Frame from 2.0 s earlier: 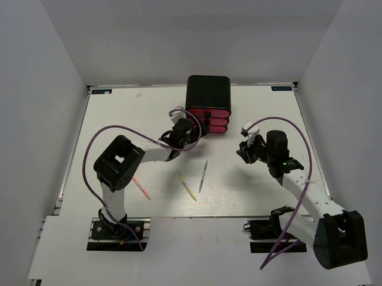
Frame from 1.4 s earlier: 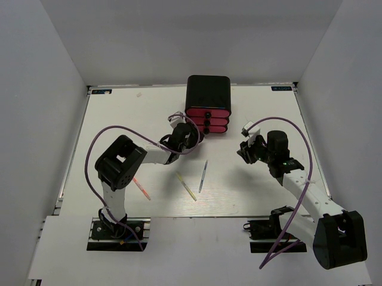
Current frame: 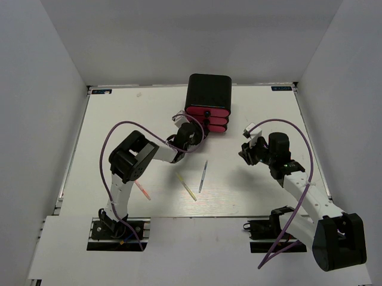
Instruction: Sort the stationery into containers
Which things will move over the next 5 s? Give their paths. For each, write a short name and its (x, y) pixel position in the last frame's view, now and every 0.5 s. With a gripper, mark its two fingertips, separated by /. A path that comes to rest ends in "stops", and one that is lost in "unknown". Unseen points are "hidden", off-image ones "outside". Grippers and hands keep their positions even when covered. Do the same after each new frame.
pink drawer with black knob: (207, 125) (203, 132) stops
blue pen: (203, 176) (203, 176) (203, 176) (203, 176) (203, 176) (202, 170) (195, 145) hidden hidden (207, 131) (207, 131)
robot's left gripper: (204, 132)/(207, 130) (198, 143)/(204, 139) (191, 146)/(202, 142) (156, 164)/(170, 155) (132, 188)/(147, 174) (130, 197)/(144, 181) (132, 200)/(145, 185) (132, 199)/(147, 186) (133, 198)/(148, 184) (134, 197)/(147, 186) (141, 192)/(147, 188)
robot's right gripper: (239, 152)/(243, 149) (237, 154)/(244, 148) (231, 169)/(234, 159) (218, 176)/(213, 168) (207, 177)/(200, 172) (206, 175)/(205, 174) (198, 150)/(198, 150) (203, 130)/(203, 130) (205, 130)/(205, 127) (204, 131)/(206, 125) (210, 138)/(212, 130)

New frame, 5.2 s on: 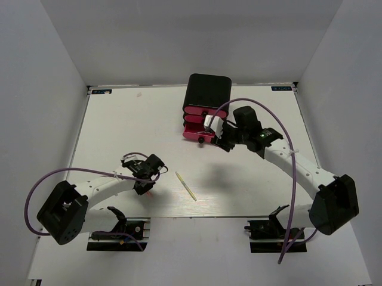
orange pen: (143, 187) (175, 161) (209, 133) (211, 130) hidden hidden hidden hidden hidden hidden hidden
yellow pen: (186, 186) (186, 186) (186, 186) (186, 186) (186, 186) (186, 186) (186, 186) (186, 186) (186, 186) (187, 184) (196, 169)
robot's left gripper: (145, 190)/(146, 189) (168, 157)/(169, 157) (203, 138)/(204, 139) (199, 134)/(199, 135) (199, 128)/(199, 128) (198, 125)/(200, 132) (185, 109)/(194, 116) (167, 167)/(181, 158) (173, 189)/(185, 181) (183, 184)/(186, 182) (191, 176)/(191, 176)
robot's right gripper: (213, 144)/(216, 134) (225, 141)/(225, 141) (233, 140)/(233, 140) (240, 139)/(240, 139) (243, 142)/(243, 142) (244, 143)/(244, 143) (240, 151)/(254, 138) (240, 151)/(253, 141) stops

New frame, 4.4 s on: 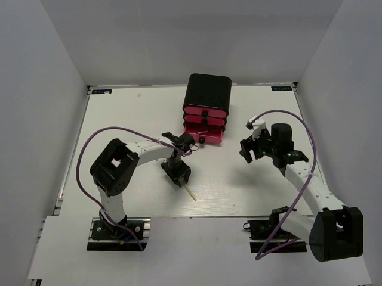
pink drawer with black knob: (204, 133) (204, 133) (204, 133) (204, 133) (203, 133) (203, 132) (203, 132) (203, 129) (204, 126) stops
yellow pen: (186, 186) (195, 171) (201, 161) hidden hidden hidden hidden hidden hidden hidden hidden
robot's left gripper: (180, 186)/(186, 182) (188, 180)/(188, 180) (208, 134)/(208, 134) (210, 125)/(210, 125) (205, 128)/(206, 131) (203, 117)/(207, 127) (178, 133)/(178, 133) (163, 154)/(163, 154) (159, 160)/(159, 160) stops
robot's right gripper: (240, 152)/(253, 142) (241, 152)/(253, 142) (241, 151)/(254, 142) (241, 152)/(254, 142) (241, 152)/(254, 142) (241, 152)/(247, 145) (224, 153)/(224, 153) (209, 146)/(209, 146) (208, 142)/(211, 129) (208, 142)/(212, 126) (207, 144)/(207, 144)

